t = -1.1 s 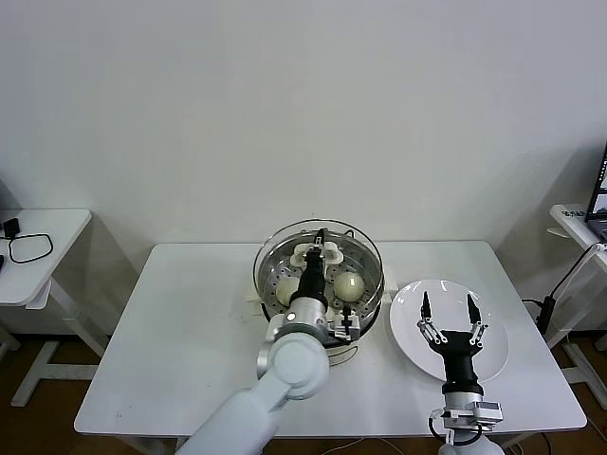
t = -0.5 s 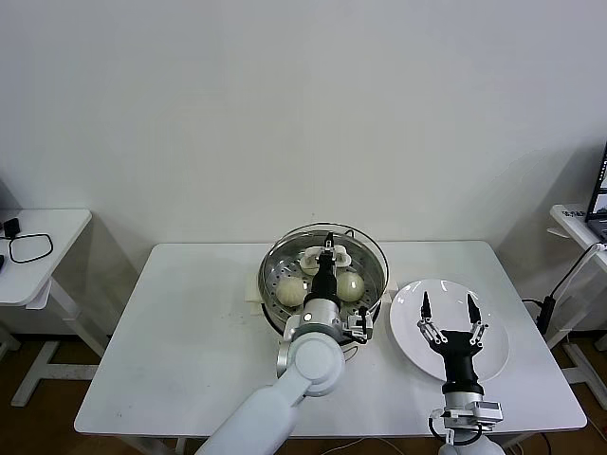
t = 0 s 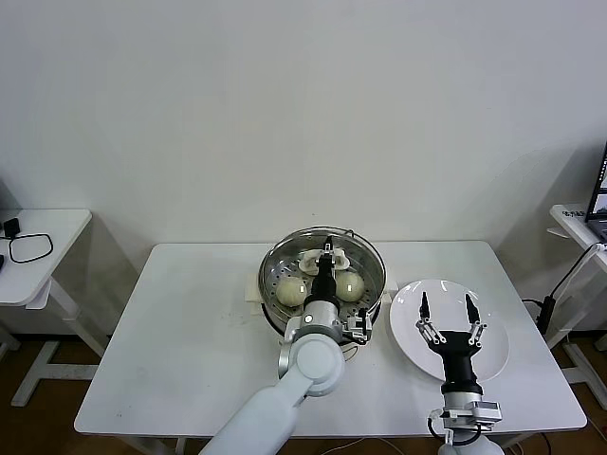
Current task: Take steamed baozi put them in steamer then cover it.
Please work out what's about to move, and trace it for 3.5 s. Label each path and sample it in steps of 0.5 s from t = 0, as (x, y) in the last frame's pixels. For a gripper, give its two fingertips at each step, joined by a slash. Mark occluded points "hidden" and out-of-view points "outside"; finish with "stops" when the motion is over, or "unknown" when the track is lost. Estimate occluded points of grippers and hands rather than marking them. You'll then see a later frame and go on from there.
robot's left gripper: (329, 237)/(329, 241) (328, 240)/(328, 244) (327, 243)/(327, 247) (326, 240)/(326, 255) (297, 245)/(306, 273) (231, 251)/(270, 273) (198, 272)/(243, 284) (186, 280)/(233, 290)
robot's right gripper: (473, 297)/(430, 294) (470, 296)/(427, 293) (468, 296)/(426, 294) (468, 296)/(425, 294) (465, 293)/(422, 291) (461, 287)/(419, 286) (456, 286)/(414, 284) (454, 288)/(412, 287)

